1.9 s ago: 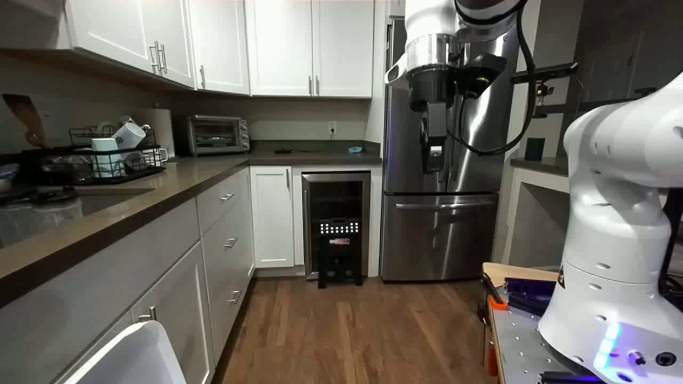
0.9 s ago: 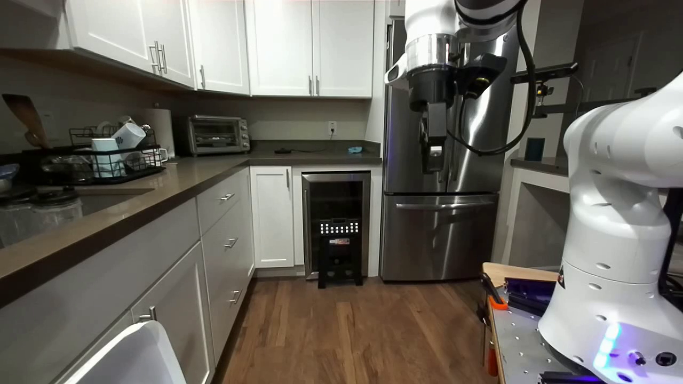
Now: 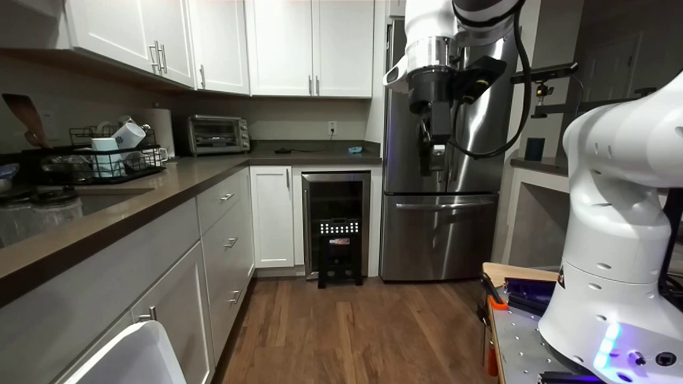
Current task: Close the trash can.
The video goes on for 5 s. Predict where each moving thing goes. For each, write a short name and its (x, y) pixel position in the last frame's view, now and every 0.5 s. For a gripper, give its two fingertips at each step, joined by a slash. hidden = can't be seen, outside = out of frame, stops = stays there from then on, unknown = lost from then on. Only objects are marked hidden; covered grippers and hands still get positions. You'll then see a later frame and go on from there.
gripper: (427, 177)/(437, 173) (427, 179)/(440, 173) (427, 180)/(440, 174) (409, 172)/(419, 168) (402, 169)/(411, 165) (401, 168)/(409, 165) (402, 168)/(410, 166) (402, 168)/(410, 166) (402, 168)/(410, 166) (396, 195)/(404, 195) (395, 200)/(402, 200)

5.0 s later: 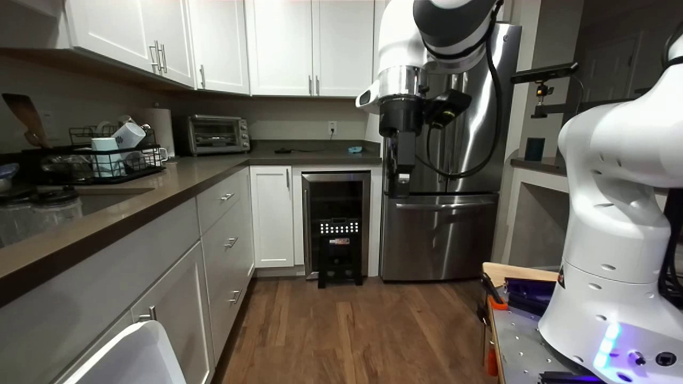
white trash can lid: (130, 365) (130, 365) (130, 365) (130, 365) (130, 365) (130, 365) (130, 365) (130, 365) (130, 365) (134, 365) (158, 364)
gripper: (395, 200)/(402, 200) (369, 206)/(373, 213) (323, 240)/(319, 257) (280, 265)/(267, 285) (270, 273)/(257, 295) (228, 285)/(207, 310) (195, 308)/(166, 335) (157, 281)/(119, 305) (139, 308)/(114, 325) (131, 336)/(125, 340) (146, 363)/(143, 365)

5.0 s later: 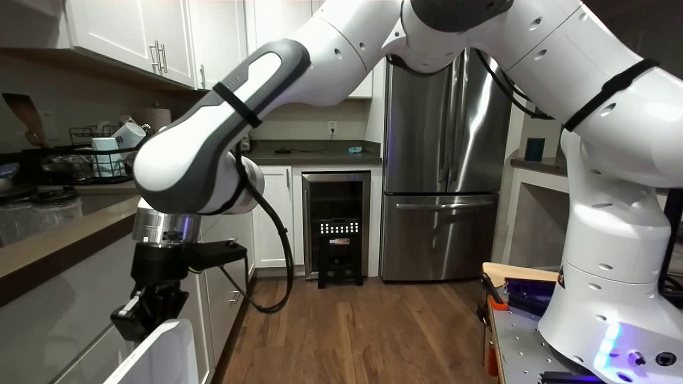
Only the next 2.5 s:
white trash can lid: (158, 364) (214, 367) (256, 375) hidden hidden hidden
gripper: (146, 363)/(143, 365) (195, 382)/outside outside outside outside outside

